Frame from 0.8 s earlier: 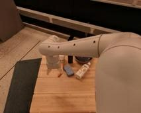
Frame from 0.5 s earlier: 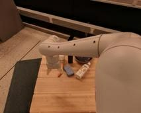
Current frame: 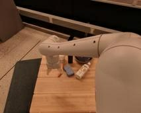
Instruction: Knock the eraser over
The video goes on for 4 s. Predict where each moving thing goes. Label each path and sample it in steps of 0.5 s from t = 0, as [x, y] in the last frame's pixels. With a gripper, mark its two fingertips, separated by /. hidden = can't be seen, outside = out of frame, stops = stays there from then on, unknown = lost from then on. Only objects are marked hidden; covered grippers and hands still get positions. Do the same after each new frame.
robot's right gripper: [49, 74]/[63, 72] [49, 74]/[63, 72] [49, 74]/[63, 72] [53, 74]/[59, 73] [60, 70]/[61, 70] [68, 66]/[69, 66] [69, 62]/[70, 62] [70, 60]/[71, 60] [68, 56]/[69, 56]

